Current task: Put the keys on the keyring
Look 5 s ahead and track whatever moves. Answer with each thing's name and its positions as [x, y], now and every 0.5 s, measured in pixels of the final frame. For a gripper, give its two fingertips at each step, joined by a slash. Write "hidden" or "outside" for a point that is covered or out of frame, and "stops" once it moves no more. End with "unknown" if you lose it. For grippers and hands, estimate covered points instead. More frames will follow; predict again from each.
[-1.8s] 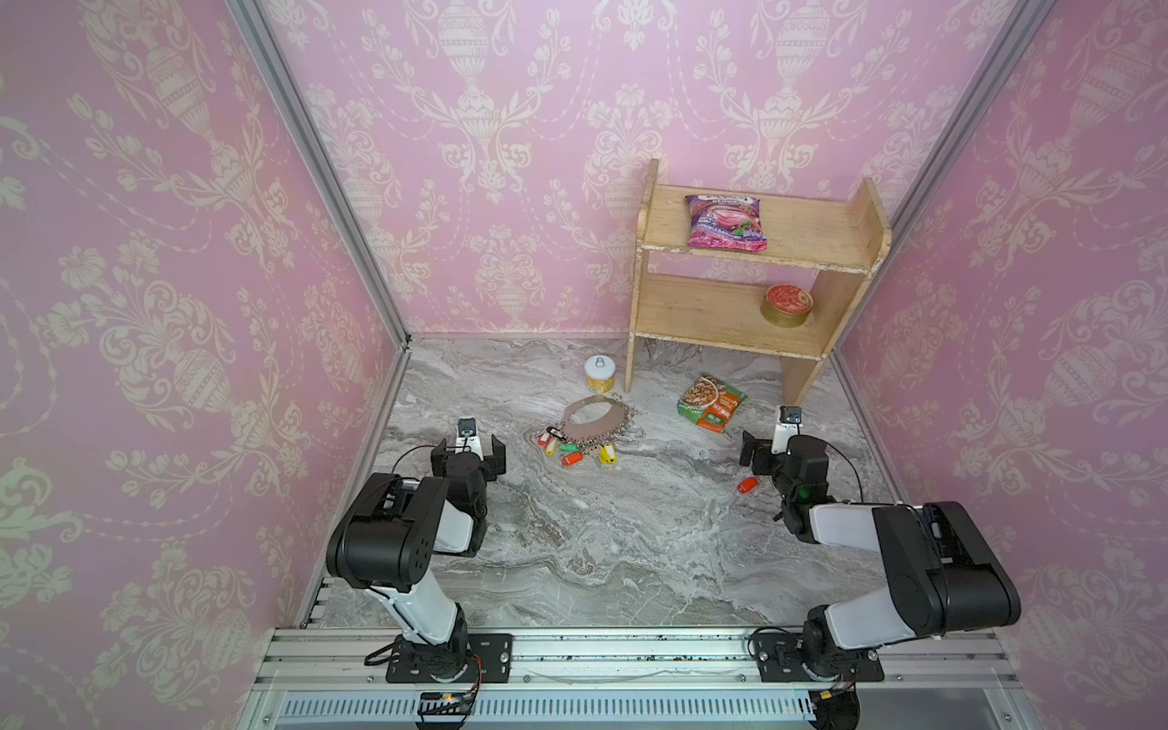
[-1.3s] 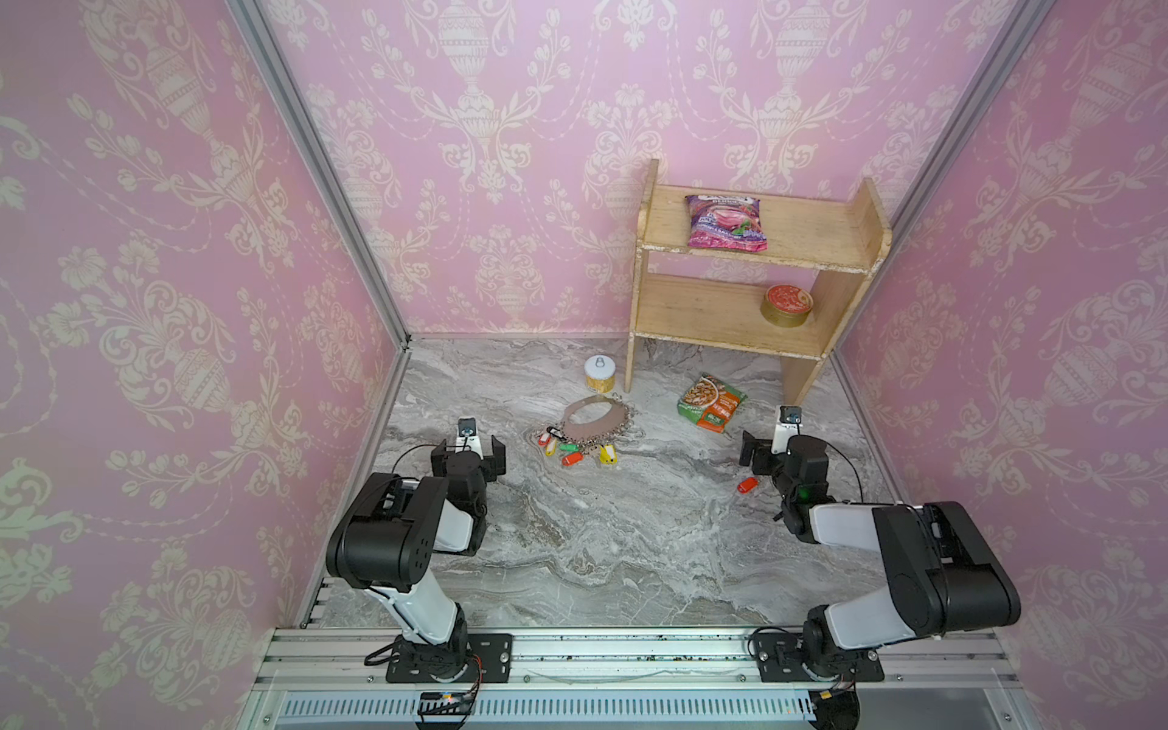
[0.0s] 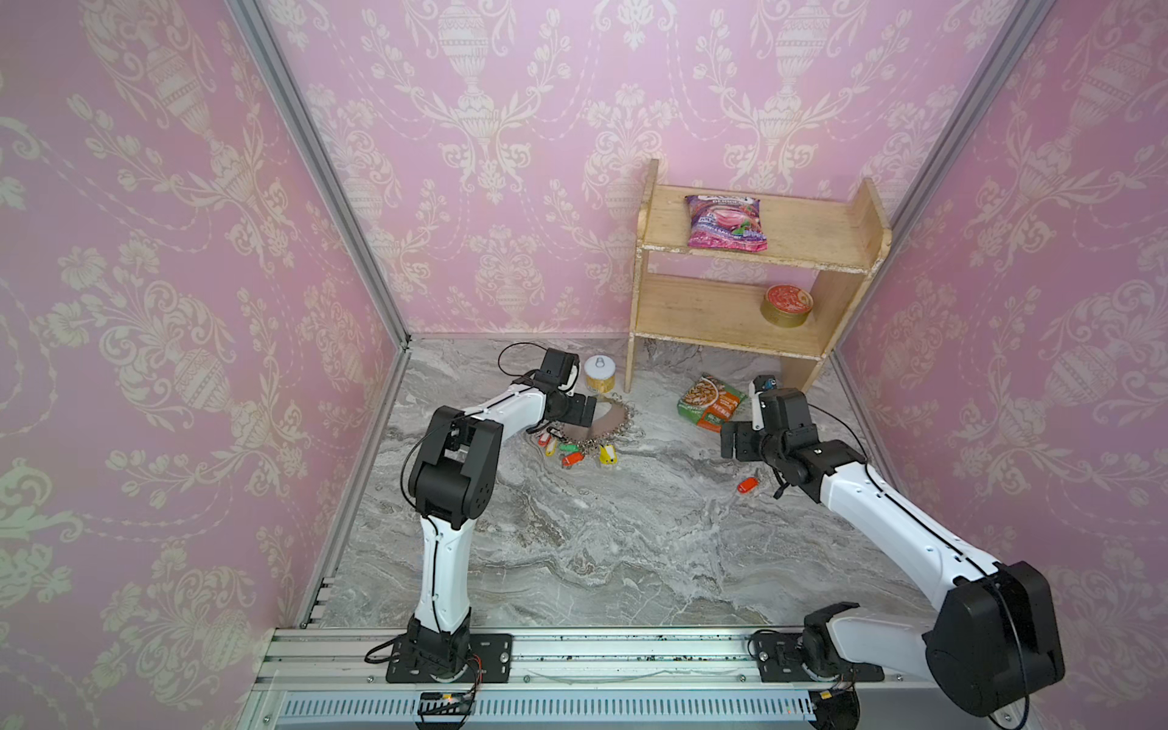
metal keyring plate with tagged keys: [589, 425] [589, 425] [578, 438] [569, 449] [568, 451] [568, 451] [574, 472] [584, 505] [590, 516] stops
robot's left gripper: [552, 405]/[589, 413] [543, 415]/[581, 420] [523, 433]/[558, 440] [538, 432]/[575, 442] [573, 436]/[606, 445] [566, 433]/[599, 441] [581, 464]/[611, 475] [596, 521]/[624, 535] [563, 524]/[598, 534] [523, 514]/[563, 516] [534, 512]/[573, 519]
robot's right gripper: [723, 432]/[771, 430] [720, 431]/[767, 429] [717, 432]/[765, 430] [715, 433]/[763, 430] [722, 432]/[771, 429] [723, 432]/[771, 430] [723, 436]/[772, 434] [709, 464]/[755, 462] [647, 499]/[686, 491] [620, 511]/[657, 503] [619, 509]/[657, 501]

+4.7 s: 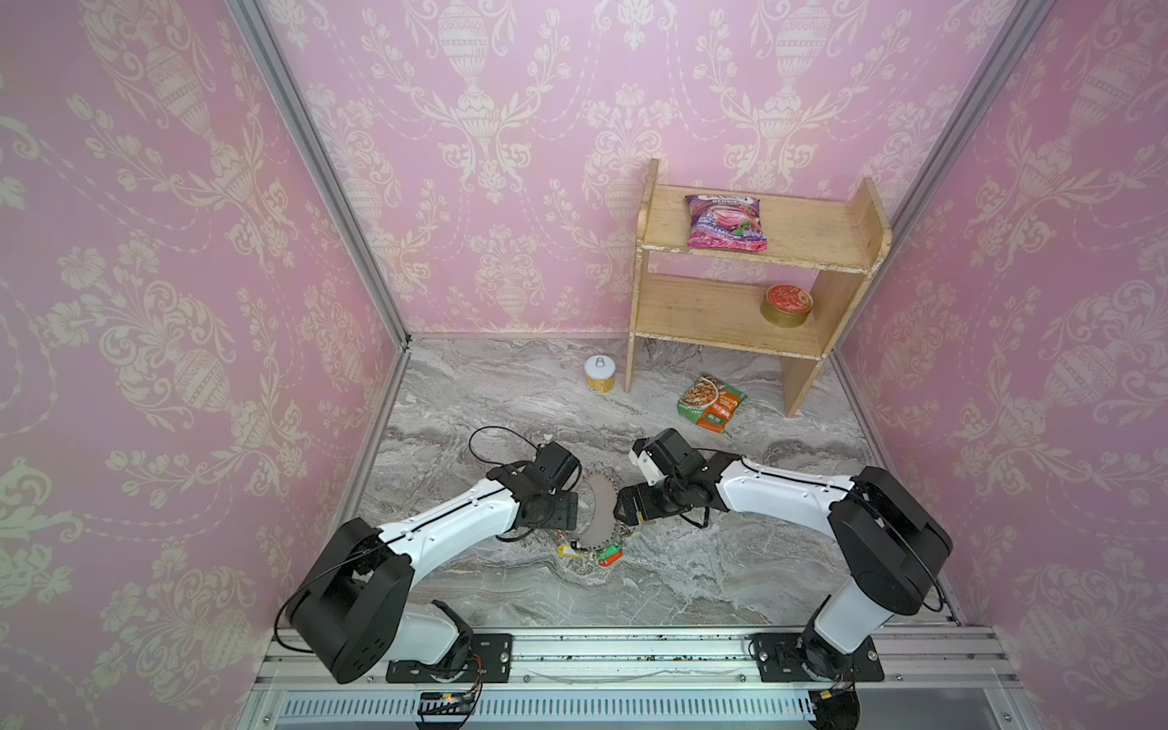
robot's left gripper: [529, 513]/[569, 515] [535, 506]/[573, 514] [522, 494]/[560, 502] [532, 474]/[567, 484] [555, 477]/[574, 482] [578, 471]/[592, 475] [615, 475]/[629, 481] [585, 496]/[609, 505] [561, 496]/[588, 501] stops
robot's right gripper: [616, 513]/[653, 504] [619, 508]/[657, 500] [612, 513]/[649, 506] [598, 509]/[633, 502] [590, 540]/[623, 531] [623, 522]/[657, 515] [631, 515]/[666, 510] [629, 535]/[656, 533] [607, 551]/[633, 546] [603, 564]/[629, 554] [619, 532]/[635, 534]

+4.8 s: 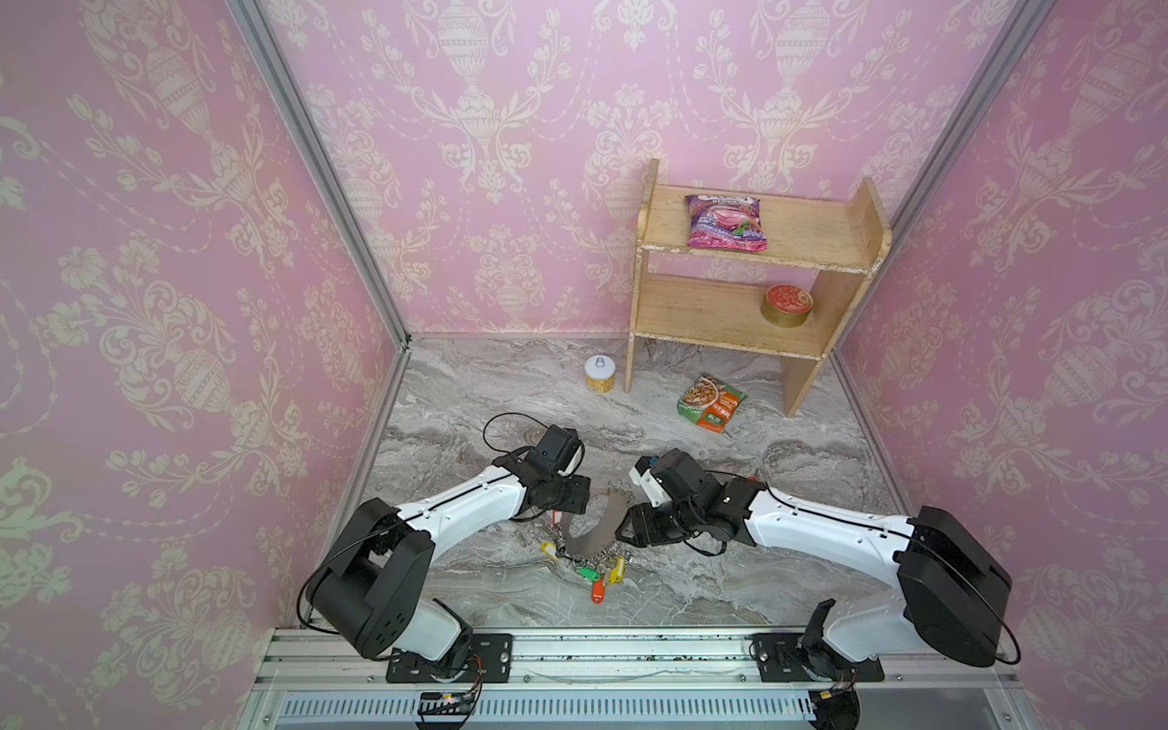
robot's right gripper: [617, 535]/[637, 533] [621, 537]/[636, 542] [621, 526]/[636, 532] [615, 509]/[629, 515] [619, 521]/[634, 527] [619, 532]/[634, 538] [618, 522]/[633, 528] [618, 523]/[633, 530] [617, 530]/[633, 536] [614, 524]/[630, 532] [616, 518]/[632, 526]

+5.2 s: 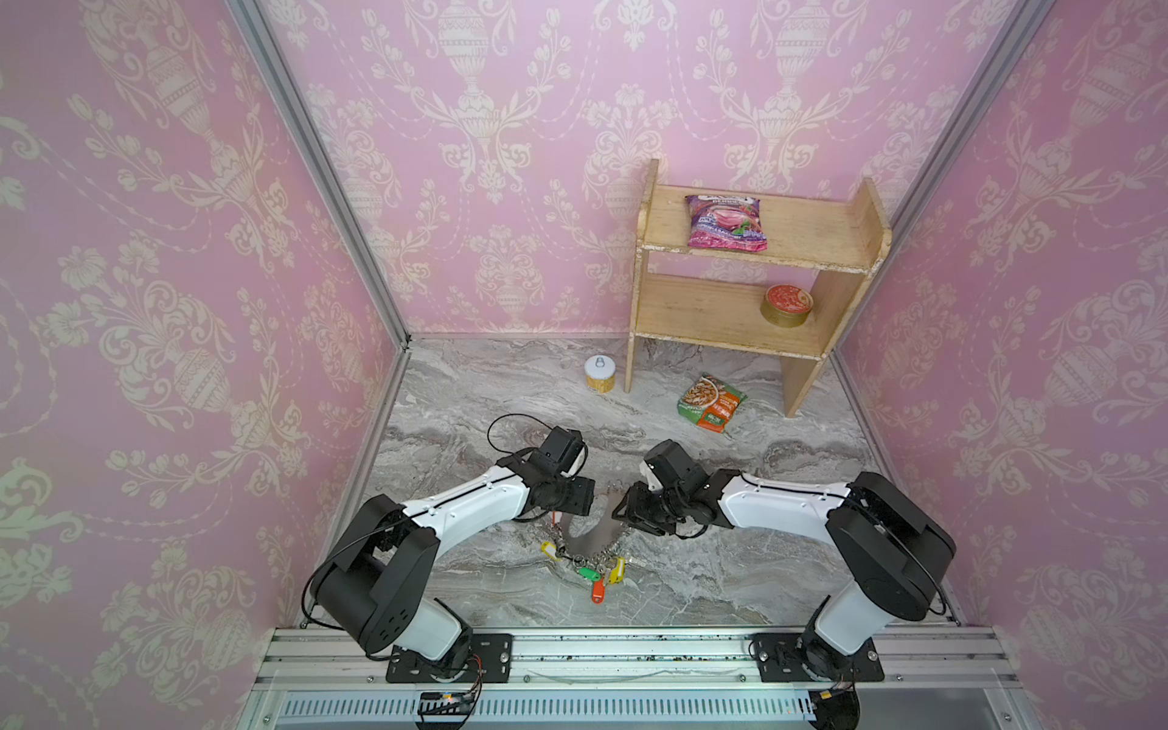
metal keyring plate with tagged keys: [595, 527] [595, 527] [595, 527] [595, 527] [595, 527] [595, 527] [599, 522] [610, 508] [621, 494] [633, 490] [645, 501]
robot's left gripper: [563, 494]/[591, 500] [563, 494]/[592, 500] [563, 491]/[592, 497] [562, 493]/[591, 500] [561, 493]/[590, 500] [560, 492]/[590, 500] [560, 493]/[589, 500] [559, 490]/[589, 498] [561, 471]/[591, 480] [565, 441]/[596, 452] [581, 432]/[609, 443]
robot's right gripper: [613, 515]/[628, 522] [613, 512]/[628, 520] [624, 538]/[635, 545] [623, 533]/[634, 541] [621, 529]/[630, 537] [622, 529]/[628, 535] [626, 532]/[627, 533] [629, 512]/[629, 513] [641, 469]/[641, 469] [641, 467]/[641, 467] [652, 481]/[652, 481]

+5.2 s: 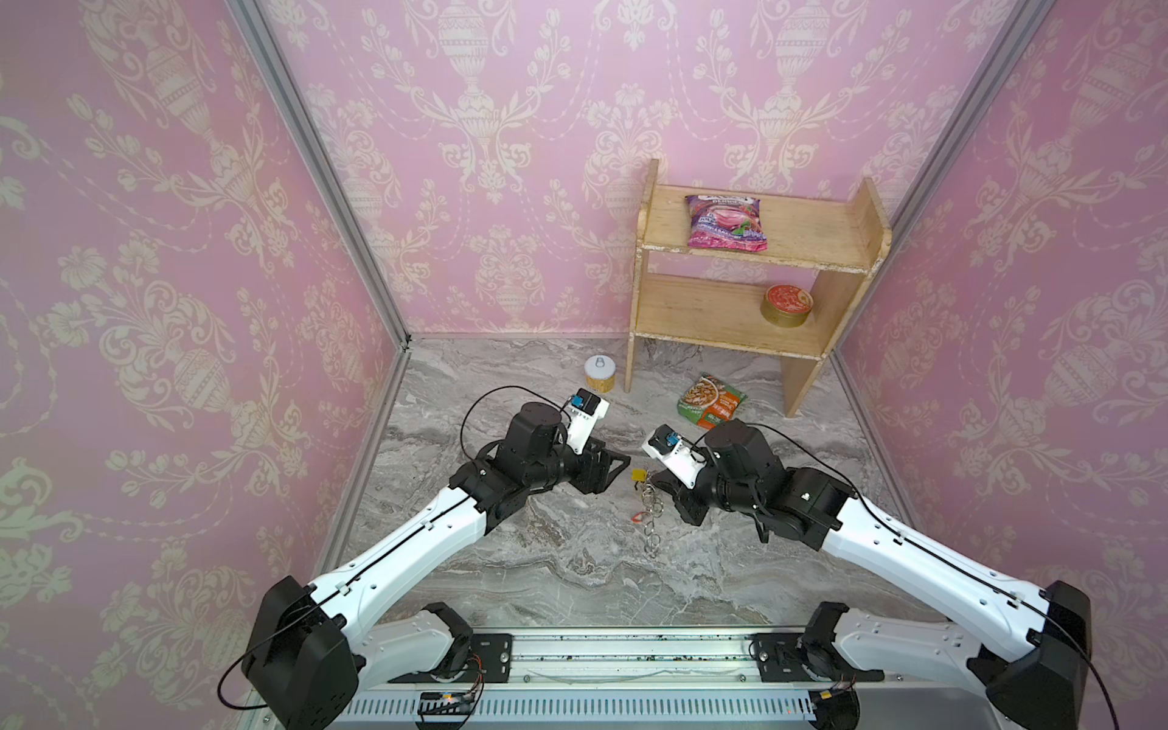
metal keyring plate with tagged keys: [650, 506] [644, 499] [648, 496] [659, 490] [648, 485] [645, 474] stops
robot's left gripper: [604, 446]/[628, 461] [624, 440]/[646, 458] [625, 433]/[647, 454] [635, 455]/[656, 474] [630, 441]/[654, 460] [627, 457]/[652, 473] [634, 462]/[640, 466] stops
robot's right gripper: [653, 480]/[654, 479] [653, 464]/[653, 464] [655, 462]/[655, 461] [657, 453]/[658, 453] stops

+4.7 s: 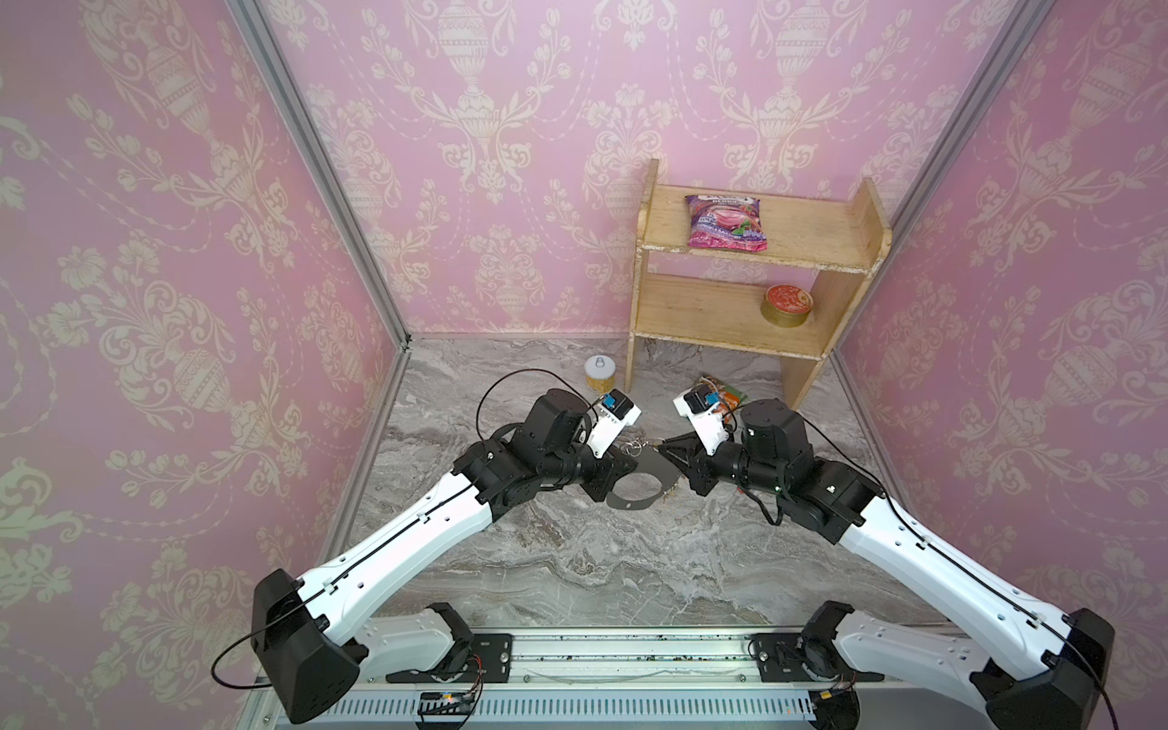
metal keyring plate with tagged keys: [642, 476] [642, 476] [645, 476] [652, 489] [659, 509] [667, 513] [668, 514] [660, 517] [662, 519] [671, 522] [661, 522]
robot's left gripper: [633, 464]/[635, 466] [633, 464]/[635, 465] [628, 463]/[640, 474] [614, 439]/[635, 463] [635, 438]/[651, 459] [647, 444]/[659, 467] [655, 449]/[664, 474] [659, 454]/[667, 478] stops
robot's right gripper: [660, 448]/[664, 445] [661, 451]/[661, 451] [666, 456]/[666, 456] [673, 467]/[673, 467] [670, 483]/[670, 482] [668, 482]/[669, 482] [669, 483]/[669, 483] [668, 485]/[668, 485] [671, 488]/[671, 487] stops

